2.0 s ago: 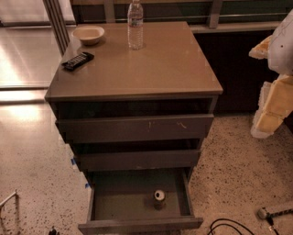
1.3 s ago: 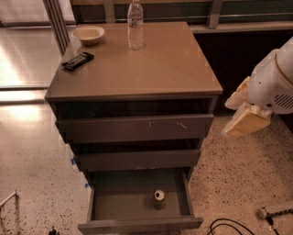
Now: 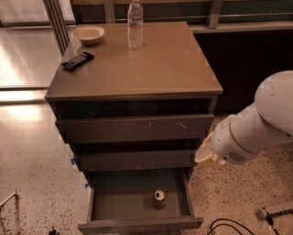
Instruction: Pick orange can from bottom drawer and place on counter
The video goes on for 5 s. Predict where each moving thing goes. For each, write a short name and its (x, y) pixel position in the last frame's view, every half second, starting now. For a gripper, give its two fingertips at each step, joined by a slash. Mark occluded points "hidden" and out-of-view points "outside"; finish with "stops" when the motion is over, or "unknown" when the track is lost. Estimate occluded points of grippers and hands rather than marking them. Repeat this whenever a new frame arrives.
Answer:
robot gripper: (195, 159)/(199, 162) (193, 185)/(196, 189) (190, 190)/(192, 193) (190, 191)/(193, 194) (190, 195)/(192, 198) (184, 186)/(185, 189) (181, 185)/(182, 187) (179, 186)/(180, 189) (177, 188)/(178, 191) (173, 190)/(174, 192) (172, 191)/(172, 194)

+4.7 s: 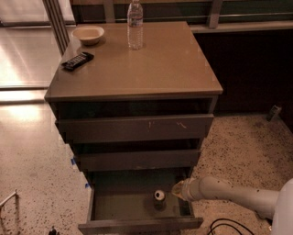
orange can: (159, 200) (159, 200) (159, 200) (159, 200) (159, 200) (159, 200) (159, 200) (159, 200) (159, 200) (158, 198) (158, 192)
robot gripper: (172, 190)/(173, 193) (171, 192)/(172, 195) (170, 193)/(171, 196) (172, 186)/(169, 206) (171, 182)/(166, 210) (169, 183)/(163, 211) (163, 185)/(159, 211) (159, 190)/(157, 208) (157, 192)/(155, 207) (156, 190)/(155, 205) (156, 185)/(154, 199)

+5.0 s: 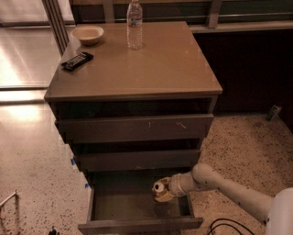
orange can: (158, 192) (155, 182) (155, 178) (155, 173) (154, 158) (152, 138) (152, 136) (154, 120) (156, 103) (158, 92) (158, 81)
robot gripper: (156, 185)/(154, 199) (153, 175)/(152, 189) (152, 172)/(151, 186) (152, 166)/(151, 181) (152, 150)/(151, 168) (149, 127)/(147, 148) (149, 125)/(146, 146) (151, 108)/(149, 130) (154, 90)/(151, 113) (155, 78)/(152, 101) (154, 69)/(151, 89)

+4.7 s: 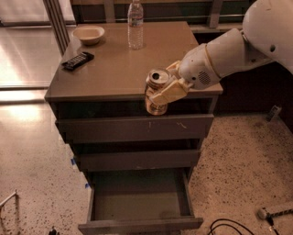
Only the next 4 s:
orange can: (157, 91) (158, 77) (159, 67) (159, 63) (158, 63) (158, 66) stops
robot gripper: (154, 78)/(152, 100) (154, 65)/(151, 83) (155, 57)/(151, 73) (155, 53)/(151, 68) (154, 53)/(151, 67) (153, 55)/(150, 69) stops

